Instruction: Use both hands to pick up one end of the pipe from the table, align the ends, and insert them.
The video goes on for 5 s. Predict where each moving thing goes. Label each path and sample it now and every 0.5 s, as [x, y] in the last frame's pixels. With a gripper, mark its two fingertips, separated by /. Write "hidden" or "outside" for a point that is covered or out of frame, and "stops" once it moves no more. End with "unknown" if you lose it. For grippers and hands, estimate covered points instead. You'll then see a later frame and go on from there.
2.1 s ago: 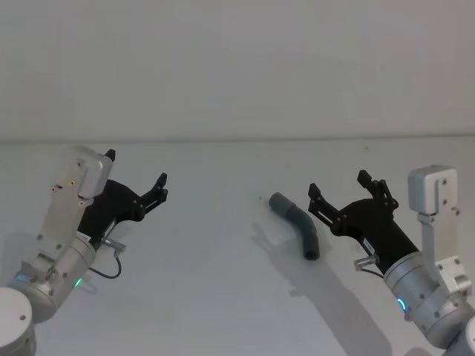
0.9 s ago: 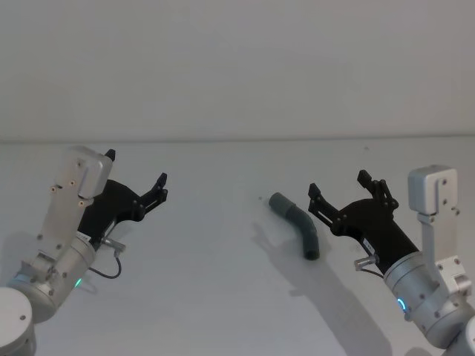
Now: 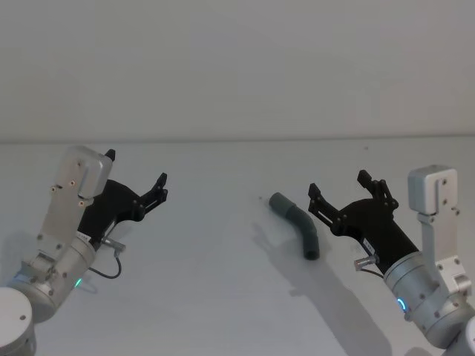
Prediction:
left gripper: [111, 151]/[164, 175] [111, 151]/[164, 175] [111, 151]/[164, 175] [111, 151]/[164, 175] [111, 151]/[164, 175] [105, 159]/[158, 181] [84, 179]/[138, 197] [65, 198]/[120, 211] [60, 208]/[115, 217] [59, 211]/[114, 217] [62, 211]/[117, 215]

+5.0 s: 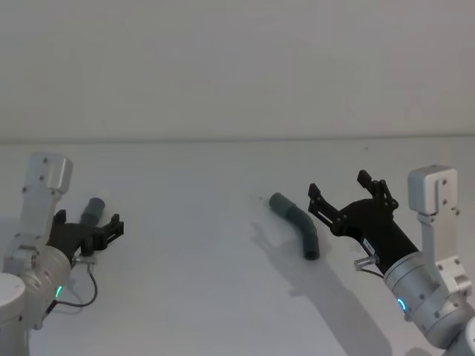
left gripper: [62, 211]/[117, 215] [59, 210]/[113, 214] [59, 210]/[112, 213] [61, 211]/[114, 213] [68, 214]/[114, 216] [77, 216]/[109, 217] [82, 217]/[106, 218] stops
right gripper: [312, 185]/[362, 172] [312, 185]/[362, 172] [312, 185]/[362, 172] [312, 185]/[362, 172] [312, 185]/[362, 172] [312, 185]/[362, 172] [312, 185]/[362, 172] [311, 186]/[361, 172] [305, 192]/[353, 175] [300, 199]/[345, 181] [304, 197]/[347, 183]

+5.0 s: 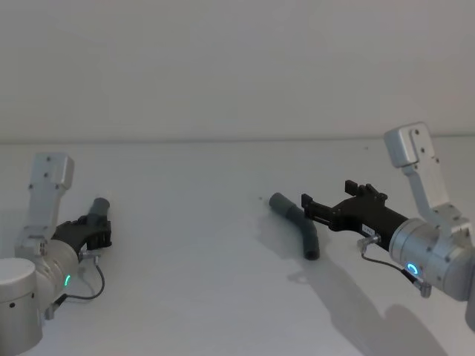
right gripper: [304, 197]/[347, 183] [293, 204]/[335, 189] [288, 206]/[329, 189] [285, 209]/[326, 191] [284, 217]/[324, 199] [284, 222]/[323, 205] [284, 225]/[323, 209] [284, 226]/[324, 210] [286, 228]/[323, 213] [292, 229]/[316, 215] [298, 229]/[310, 217]

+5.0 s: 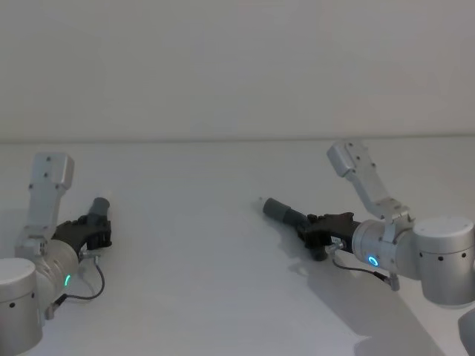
gray hose with white connector: [94, 222] [94, 222] [94, 222] [94, 222] [102, 213] [111, 204] [120, 195] [139, 208] [157, 220] [175, 234] [186, 250]
gray bent corrugated hose: [298, 225] [299, 225] [299, 225] [299, 225] [299, 220] [299, 216] [298, 211] [294, 216] [289, 221] [285, 227] [280, 233]
left gripper: [85, 217]/[105, 218] [85, 217]/[105, 218] [85, 217]/[105, 218] [85, 217]/[105, 218] [94, 208]/[113, 211] [103, 199]/[121, 203] [112, 190]/[129, 196] [131, 202]/[146, 211] [150, 213]/[162, 225] [167, 226]/[177, 241] [177, 242]/[185, 258]
right gripper: [298, 229]/[310, 217] [299, 229]/[310, 218] [299, 229]/[310, 218] [299, 229]/[310, 218] [300, 224]/[310, 213] [301, 219]/[310, 208] [302, 214]/[310, 202] [299, 220]/[306, 207] [295, 226]/[302, 213] [292, 232]/[298, 217] [288, 237]/[294, 222]

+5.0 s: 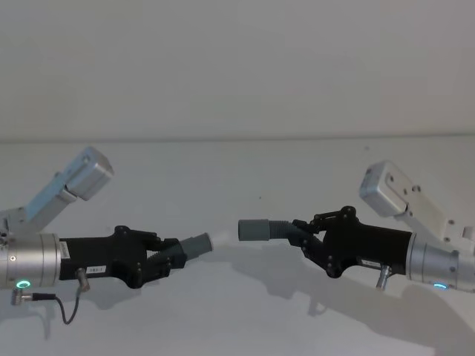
gray hose with white connector: [186, 250] [189, 252] [192, 250] [195, 248] [196, 247] [196, 248] [197, 250] [200, 252] stops
gray bent corrugated hose: [280, 233] [284, 240] [284, 239] [282, 236] [279, 237] [277, 242] [276, 241] [275, 241] stops
left gripper: [177, 242]/[185, 258] [180, 243]/[187, 260] [183, 242]/[191, 259] [186, 240]/[194, 257] [186, 239]/[194, 256] [186, 239]/[194, 256] [187, 242]/[195, 259] stops
right gripper: [288, 237]/[294, 222] [292, 244]/[297, 229] [292, 244]/[297, 229] [290, 240]/[296, 225] [288, 242]/[293, 226] [286, 247]/[290, 231] [285, 246]/[290, 231] [284, 245]/[288, 229] [281, 246]/[285, 231] stops

